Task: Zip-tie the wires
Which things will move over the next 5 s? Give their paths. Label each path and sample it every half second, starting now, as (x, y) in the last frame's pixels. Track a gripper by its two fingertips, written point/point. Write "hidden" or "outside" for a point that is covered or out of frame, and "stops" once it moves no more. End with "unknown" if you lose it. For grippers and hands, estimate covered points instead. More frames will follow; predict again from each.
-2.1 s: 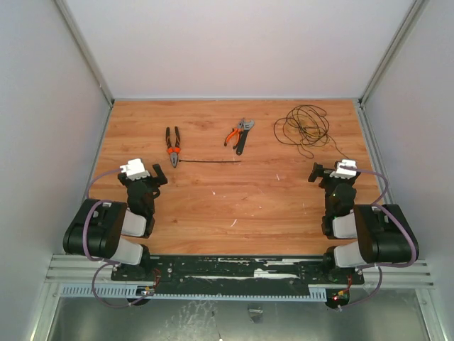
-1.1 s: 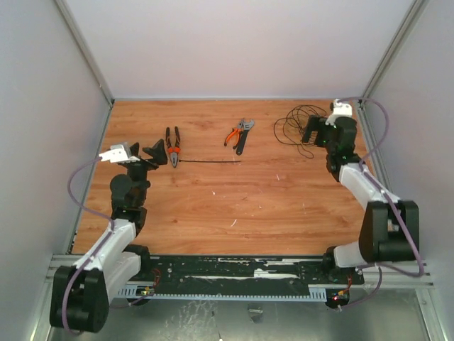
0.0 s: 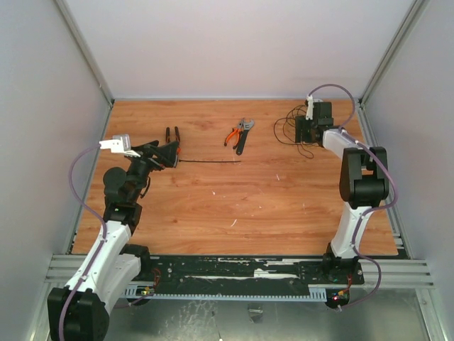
thin yellow wire: (306, 128) (306, 128) (306, 127) (305, 127) (305, 126) (305, 126) (304, 113) (294, 78) (285, 79) (295, 89) (306, 94)
left gripper: (157, 141)/(178, 142) (158, 141)/(179, 142) (159, 142)/(179, 143) (159, 142)/(180, 143) (159, 142)/(180, 143) (160, 142)/(180, 143) (163, 138)/(182, 140) (171, 127)/(187, 134) (211, 143)/(229, 153) (251, 149)/(265, 160) (274, 144)/(287, 156)
right gripper: (297, 142)/(306, 142) (295, 141)/(303, 141) (292, 144)/(300, 145) (293, 141)/(298, 142) (294, 139)/(298, 139) (294, 139)/(297, 140) (295, 104)/(298, 106) (293, 33)/(295, 36) (288, 43)/(290, 46) (303, 52)/(303, 55) (319, 58)/(318, 62)

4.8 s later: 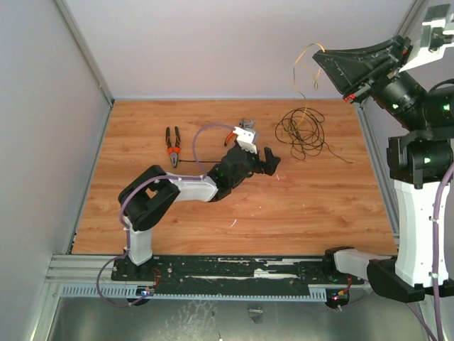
thin yellow wire: (303, 92) (309, 97) (311, 101) (315, 105) (312, 118) (283, 114) (238, 137) (241, 164) (260, 179) (274, 184) (281, 188)
left gripper: (267, 148)/(280, 159) (281, 141)/(295, 153) (288, 139)/(300, 151) (283, 146)/(291, 151) (281, 139)/(284, 142) (233, 115)/(236, 118) (180, 128)/(183, 130) (179, 172)/(183, 174) (193, 196)/(197, 198) (202, 198)/(206, 200) (205, 199)/(209, 200)
right gripper: (314, 55)/(314, 58) (323, 62)/(322, 66) (329, 70)/(328, 73) (335, 73)/(334, 77) (331, 72)/(330, 76) (314, 79)/(313, 82) (281, 110)/(281, 113) (276, 144)/(276, 147) (300, 165)/(301, 168) (326, 176)/(328, 179) (336, 183)/(338, 186)

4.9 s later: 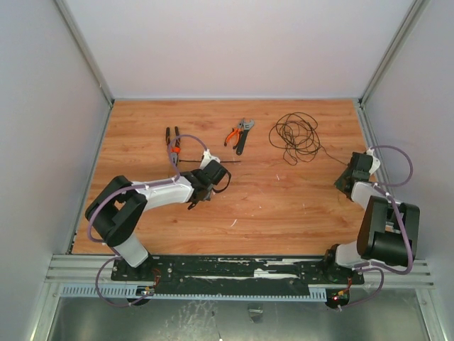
thin black wire: (297, 134) (297, 134) (297, 134) (297, 134) (297, 134) (297, 134) (297, 134) (297, 133) (303, 106) (306, 78) (318, 66)
left gripper: (205, 199)/(209, 200) (206, 199)/(210, 200) (201, 198)/(211, 201) (201, 191)/(216, 194) (204, 173)/(219, 174) (200, 163)/(215, 173) (199, 159)/(214, 176) (199, 159)/(215, 176) (199, 160)/(215, 177) (199, 159)/(216, 176) (218, 146)/(237, 163)
right gripper: (334, 183)/(336, 186) (347, 181)/(349, 185) (344, 179)/(350, 186) (340, 174)/(349, 184) (335, 165)/(347, 175) (315, 146)/(326, 154) (297, 132)/(306, 137) (298, 130)/(302, 134) (313, 70)/(315, 73) (319, 11)/(321, 15) outside

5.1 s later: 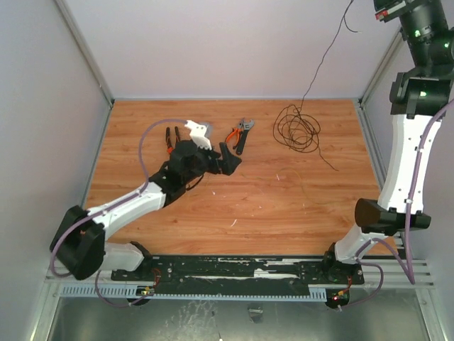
thin black wire: (321, 64) (323, 64) (322, 67) (322, 67) (323, 69) (325, 69) (320, 73) (314, 80) (293, 111) (268, 143) (245, 172)
left gripper: (223, 143)/(241, 161) (249, 119)/(272, 133) (253, 114)/(276, 126) (266, 107)/(287, 120) (283, 107)/(300, 121) (301, 107)/(308, 114) (292, 86)/(295, 90) (274, 64)/(277, 67) (236, 107)/(239, 109) (204, 143)/(208, 145) (176, 177)/(180, 178)
right gripper: outside outside outside outside outside (355, 0)/(356, 4) (349, 31)/(350, 34) (341, 69)/(342, 72) (327, 98)/(328, 101) (304, 135)/(306, 138) (284, 169)/(287, 172)

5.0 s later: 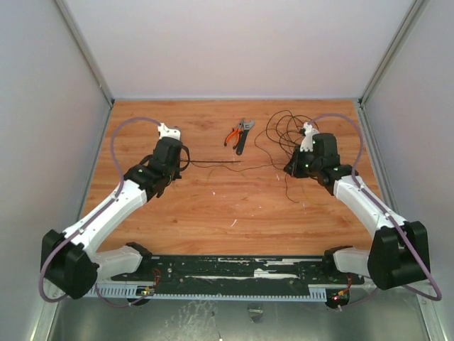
left gripper: (175, 177)/(179, 178) (182, 182)/(186, 183) (187, 187)/(191, 187) (189, 188)/(194, 189) (187, 188)/(200, 189) (185, 160)/(199, 160) (180, 140)/(195, 139) (179, 142)/(193, 141) (179, 143)/(194, 145) (185, 143)/(199, 153) (190, 143)/(205, 159)
right gripper: (284, 168)/(286, 171) (291, 173)/(293, 175) (295, 177)/(298, 178) (294, 178)/(298, 179) (293, 179)/(303, 180) (281, 165)/(293, 166) (267, 153)/(280, 153) (264, 152)/(272, 153) (263, 145)/(267, 146) (269, 112)/(273, 113) (273, 73)/(275, 75)

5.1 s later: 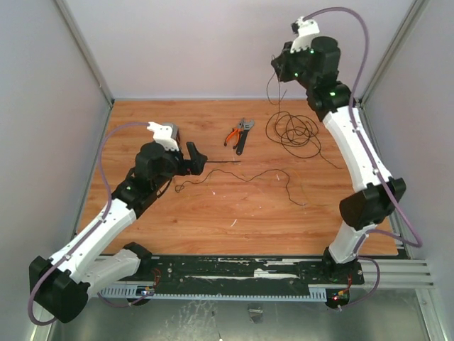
tangled coil of dark wires: (292, 127) (286, 128) (282, 128) (284, 128) (289, 127) (282, 122) (269, 127) (261, 128) (261, 124) (258, 130) (258, 134)
left gripper: (190, 142)/(207, 158) (217, 135)/(236, 149) (245, 129)/(266, 141) (272, 111)/(286, 120) (293, 88)/(297, 91) (280, 72)/(283, 74) (238, 72)/(241, 74) (241, 69)/(244, 72) (252, 57)/(255, 60) (240, 70)/(243, 71) (240, 65)/(243, 67)
right gripper: (271, 62)/(273, 65) (276, 37)/(277, 40) (281, 15)/(282, 18) (306, 33)/(306, 36) (347, 60)/(346, 63) (380, 92)/(378, 95) outside (386, 118)/(384, 120) (299, 114)/(303, 115) (250, 117)/(265, 134) (236, 104)/(253, 121)

